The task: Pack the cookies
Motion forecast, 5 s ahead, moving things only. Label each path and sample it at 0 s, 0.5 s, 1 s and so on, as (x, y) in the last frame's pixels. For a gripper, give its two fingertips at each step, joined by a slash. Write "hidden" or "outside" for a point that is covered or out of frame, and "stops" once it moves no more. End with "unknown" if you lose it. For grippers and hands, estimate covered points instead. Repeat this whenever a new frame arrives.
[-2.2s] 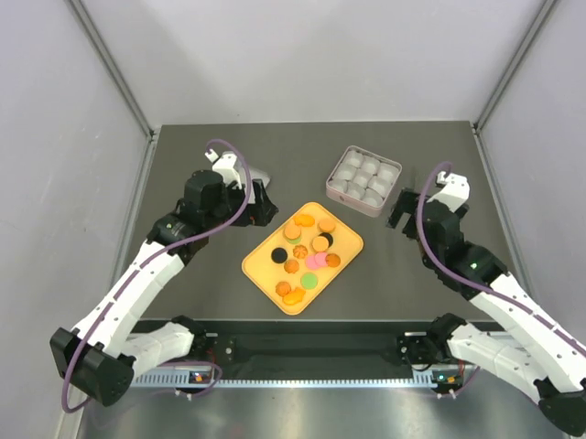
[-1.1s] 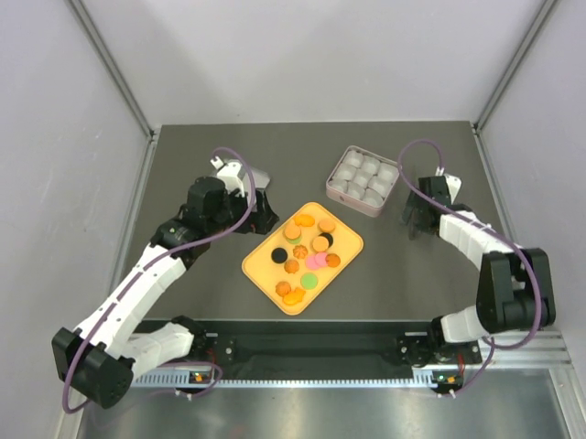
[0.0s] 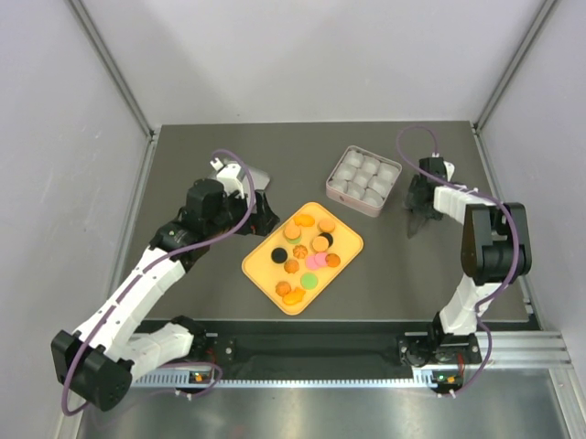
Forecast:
metal tongs: (415, 203) (414, 196) (401, 198) (344, 232) (345, 237) (347, 239) (347, 238) (346, 236) (348, 224) (359, 182) (363, 176)
round orange cookie: (327, 225) (327, 225) (327, 225) (327, 225) (327, 225) (327, 225) (327, 225) (327, 224) (330, 211) (343, 163) (352, 160)
robot's right gripper: (411, 209)/(430, 216) (424, 193)/(441, 199) (395, 203)/(410, 205) (344, 244)/(357, 239) (346, 249)/(360, 244) (349, 251)/(363, 246) (346, 249)/(360, 245) (348, 247)/(358, 245) (347, 241)/(356, 239) (361, 186)/(371, 185) (365, 180)/(375, 180)

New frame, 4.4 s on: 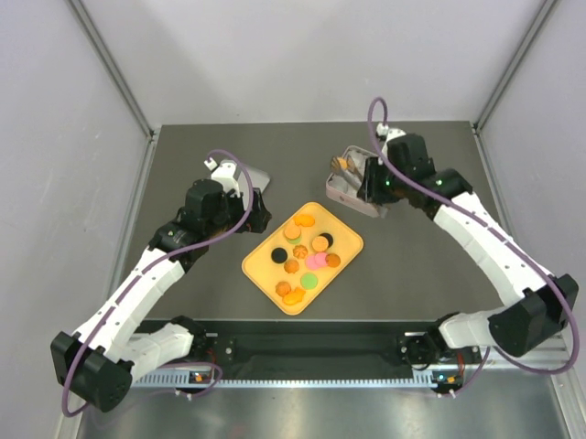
metal tongs: (358, 183) (362, 177) (366, 171) (366, 170) (364, 168) (362, 168) (348, 197) (334, 242) (336, 247) (335, 249) (336, 253)
round orange cookie: (342, 164) (350, 161) (359, 158) (358, 157) (356, 157) stops
robot's right gripper: (361, 194)/(370, 193) (364, 179)/(373, 180) (367, 178)/(376, 178) (367, 176)/(376, 176) (363, 176)/(376, 176) (364, 173)/(377, 174) (339, 222)/(352, 218) (338, 256)/(351, 249) (339, 261)/(352, 254) stops

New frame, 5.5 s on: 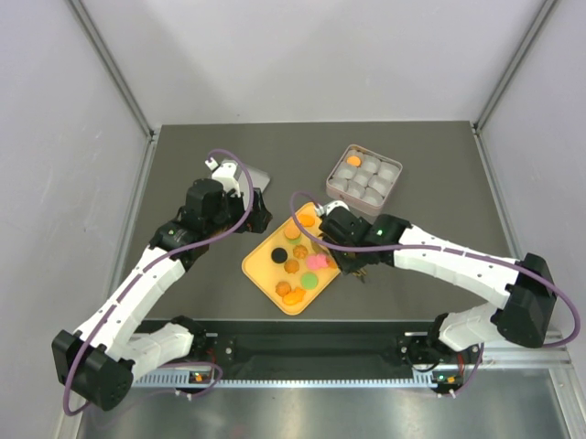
metal tongs: (338, 255) (340, 240) (361, 199) (374, 174) (374, 171) (374, 171) (374, 171) (374, 171) (360, 185) (342, 221) (340, 244)
round orange cookie: (320, 244) (323, 228) (349, 187) (366, 161) (367, 159) (368, 160) (368, 161) (368, 162) (370, 165) hidden (371, 166)
robot's right gripper: (342, 266)/(352, 260) (343, 254)/(353, 249) (370, 207)/(381, 205) (376, 183)/(386, 183) (378, 180)/(388, 179) (377, 181)/(387, 180) (376, 181)/(388, 180) (376, 181)/(389, 180) (370, 178)/(383, 177) (335, 240)/(347, 235) (342, 254)/(356, 248)

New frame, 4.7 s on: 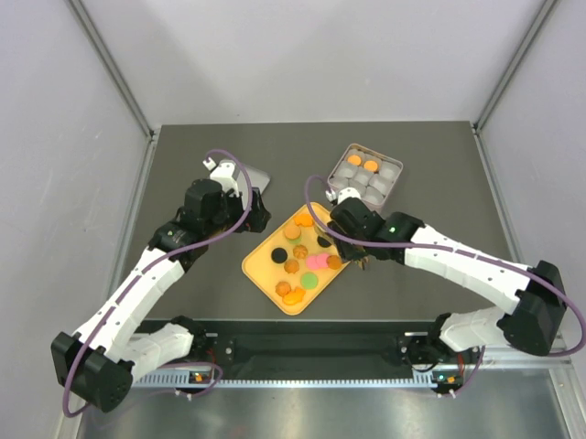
metal tongs: (341, 241) (340, 247) (339, 251) (342, 248) (349, 235) (362, 218) (385, 191) (394, 179) (394, 179) stops
round black cookie: (325, 240) (325, 240) (325, 240) (328, 234) (335, 220) (347, 200) (376, 177) (389, 168) (388, 168) stops
robot's right gripper: (342, 251)/(355, 245) (343, 259)/(357, 253) (341, 264)/(355, 257) (343, 265)/(354, 259) (345, 259)/(355, 254) (363, 226)/(373, 223) (391, 189)/(400, 189) stops

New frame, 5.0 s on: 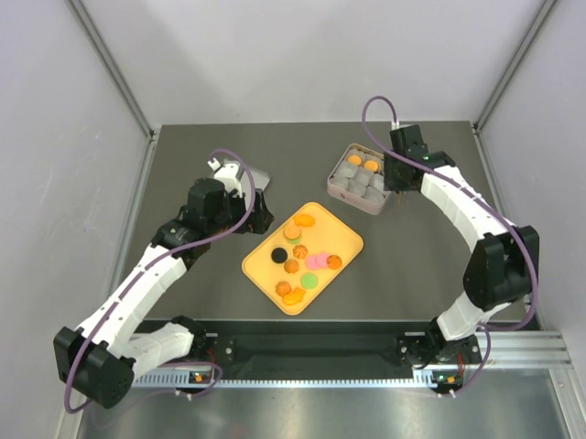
metal tongs: (391, 178) (349, 212) (321, 236) (313, 242) (312, 243) (312, 244) (312, 243) (311, 242) (317, 233) (343, 201) (361, 179)
round orange cookie: (292, 231) (292, 231) (292, 231) (292, 231) (292, 231) (292, 231) (292, 231) (292, 230) (298, 220) (330, 186) (352, 163)
robot's right gripper: (389, 186)/(402, 186) (342, 217)/(353, 213) (319, 250)/(330, 243) (314, 250)/(326, 242) (314, 252)/(326, 244) (314, 252)/(326, 244) (313, 250)/(325, 242) (314, 249)/(323, 243) (316, 245)/(325, 239) (351, 202)/(362, 199) (359, 187)/(369, 185)

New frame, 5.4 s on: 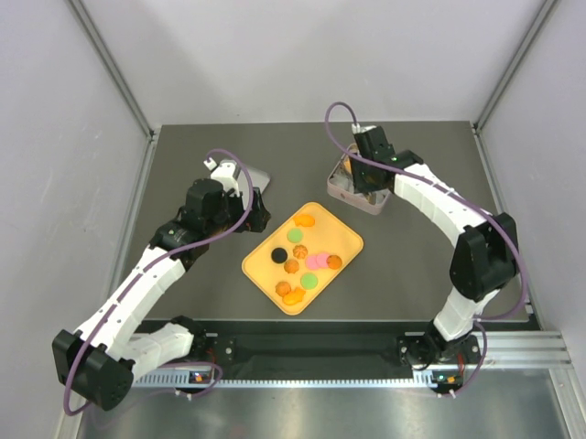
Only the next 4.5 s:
metal tongs: (359, 179) (358, 179) (358, 179) (351, 190) (333, 218) (316, 245) (315, 247) (315, 248) (319, 245) (346, 217)
round green cookie: (295, 236) (295, 236) (295, 236) (295, 236) (295, 236) (295, 236) (295, 236) (295, 236) (298, 233) (328, 201)
robot's right gripper: (359, 187)/(369, 186) (357, 186)/(368, 185) (356, 186)/(369, 184) (361, 187)/(373, 185) (329, 236)/(342, 229) (318, 255)/(331, 247) (318, 257)/(330, 249) (319, 256)/(329, 250) (322, 253)/(331, 248) (345, 227)/(354, 223)

